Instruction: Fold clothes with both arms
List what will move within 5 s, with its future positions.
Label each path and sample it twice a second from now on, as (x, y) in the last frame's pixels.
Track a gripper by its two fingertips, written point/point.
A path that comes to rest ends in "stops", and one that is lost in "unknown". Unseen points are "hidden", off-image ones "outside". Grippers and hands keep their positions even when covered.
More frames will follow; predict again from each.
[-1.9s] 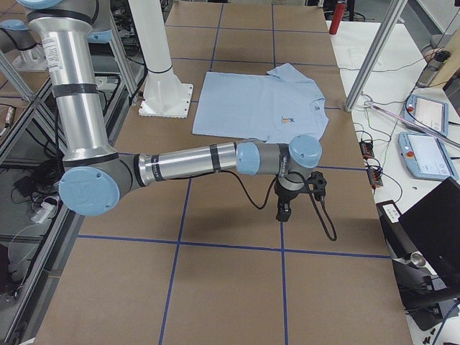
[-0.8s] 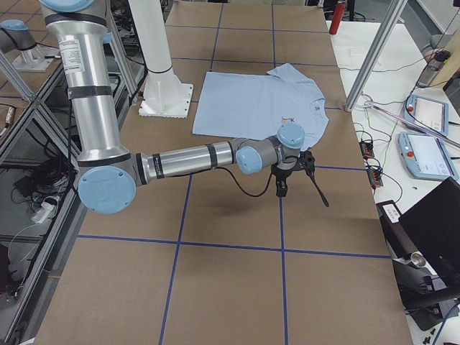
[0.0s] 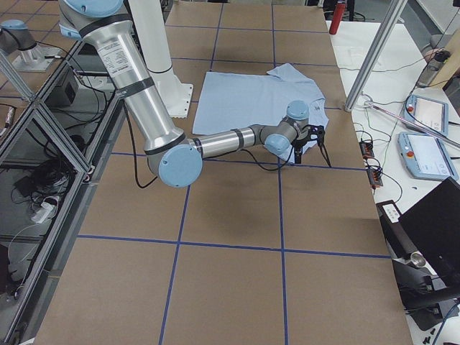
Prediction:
robot's left gripper: outside outside outside outside outside outside outside/(266, 2) (275, 27)/(274, 30) (283, 52)/(285, 57) (289, 59)/(290, 64) (287, 62)/(288, 66)
robot's right gripper: (299, 146)/(298, 162) (298, 152)/(297, 166) (296, 153)/(295, 166) (294, 161)/(294, 161) (295, 135)/(295, 136) (296, 116)/(296, 116) (296, 106)/(294, 112) (295, 100)/(291, 116) (293, 108)/(288, 125) stops

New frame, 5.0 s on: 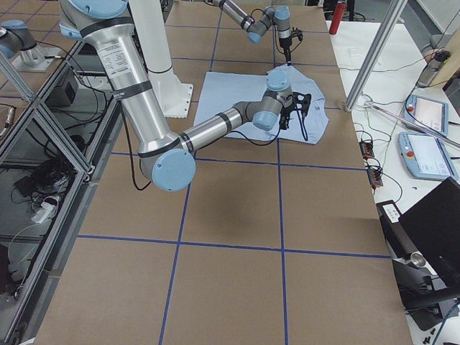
robot's left gripper: (287, 62)/(288, 66) (288, 65)/(288, 65) (288, 64)/(288, 65) (287, 62)/(288, 66) (287, 63)/(288, 67) (286, 66)/(286, 67) (288, 69)/(288, 69) (286, 83)/(286, 83) (287, 87)/(288, 88) (282, 81)/(284, 84) (264, 66)/(266, 68)
robot's right gripper: (292, 109)/(287, 127) (292, 109)/(287, 127) (292, 109)/(288, 126) (293, 108)/(288, 126) (293, 108)/(288, 126) (293, 108)/(288, 126) (294, 107)/(289, 125) (294, 107)/(289, 125) (293, 106)/(289, 124) (287, 102)/(282, 120) (246, 100)/(239, 116)

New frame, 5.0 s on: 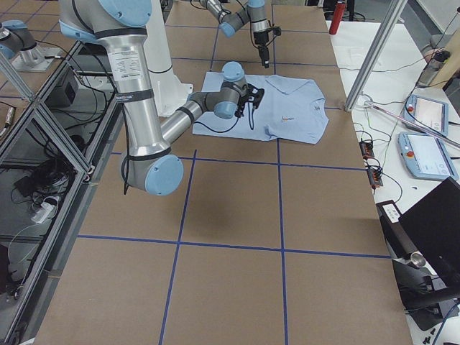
robot's left gripper: (264, 66)/(266, 69) (260, 64)/(263, 67) (258, 66)/(261, 69) (257, 67)/(260, 70) (256, 68)/(259, 71) (246, 70)/(250, 73) (222, 72)/(225, 76) (213, 72)/(216, 77) (209, 72)/(212, 77) (206, 73)/(209, 78) (206, 75)/(207, 75)
robot's right gripper: (248, 100)/(240, 116) (212, 113)/(203, 125) (202, 121)/(193, 132) (198, 127)/(193, 133) (194, 132)/(193, 133) (192, 132)/(191, 132) stops

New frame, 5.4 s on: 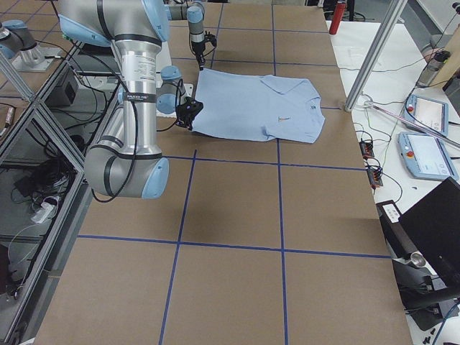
light blue shirt: (257, 106) (257, 106) (267, 106) (277, 107) (281, 108) (285, 108) (288, 109) stops
robot's left gripper: (202, 71)/(202, 71) (200, 63)/(200, 63) (236, 59)/(236, 59) (271, 63)/(271, 63) (289, 69)/(289, 69) (296, 72)/(296, 72) (297, 71)/(297, 71) (298, 71)/(298, 72) (299, 68)/(301, 71) (296, 64)/(298, 66) (293, 63)/(295, 66)
robot's right gripper: (191, 130)/(191, 130) (196, 122)/(195, 122) (237, 116)/(236, 116) (279, 123)/(279, 124) (303, 132)/(303, 132) (309, 134)/(309, 134) (313, 136)/(313, 136) (314, 135)/(313, 136) (314, 133)/(313, 135) (307, 127)/(305, 135) (274, 130)/(269, 140)

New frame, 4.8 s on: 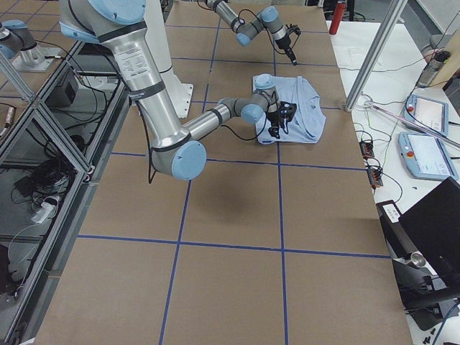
light blue shirt: (289, 109) (289, 109) (289, 109) (282, 111) (273, 114) (263, 116) (242, 120) (218, 124) stops
robot's left gripper: (293, 63)/(295, 66) (293, 63)/(295, 66) (293, 63)/(295, 66) (293, 63)/(295, 66) (293, 63)/(295, 66) (292, 61)/(293, 63) (282, 62)/(284, 64) (276, 62)/(277, 63) (255, 68)/(258, 70) (229, 83)/(232, 87) (226, 86)/(230, 90)
robot's right gripper: (283, 129)/(279, 138) (265, 132)/(259, 142) (263, 135)/(257, 144) (260, 140)/(260, 140) (252, 133)/(252, 133) (223, 125)/(223, 125) (179, 115)/(179, 115) (161, 111)/(156, 118) (189, 107)/(179, 120) (232, 116)/(222, 130) (241, 120)/(232, 134)

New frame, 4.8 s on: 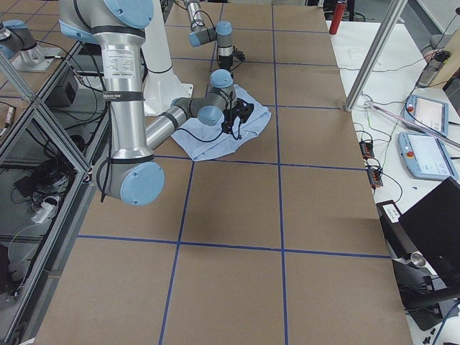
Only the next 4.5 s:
light blue shirt: (218, 124) (224, 120) (230, 117) (238, 113) (249, 109) (261, 105) stops
robot's left gripper: (226, 86)/(229, 89) (228, 87)/(231, 90) (234, 87)/(234, 87) (257, 76)/(257, 76) (294, 78)/(294, 78) (299, 72)/(301, 73) (288, 62)/(290, 64) stops
robot's right gripper: (240, 119)/(231, 133) (242, 121)/(233, 135) (242, 123)/(233, 137) (243, 123)/(233, 137) (247, 112)/(238, 126) (248, 101)/(240, 116) (237, 97)/(232, 110) (231, 100)/(232, 111) (226, 107)/(229, 117) (223, 117)/(228, 127)

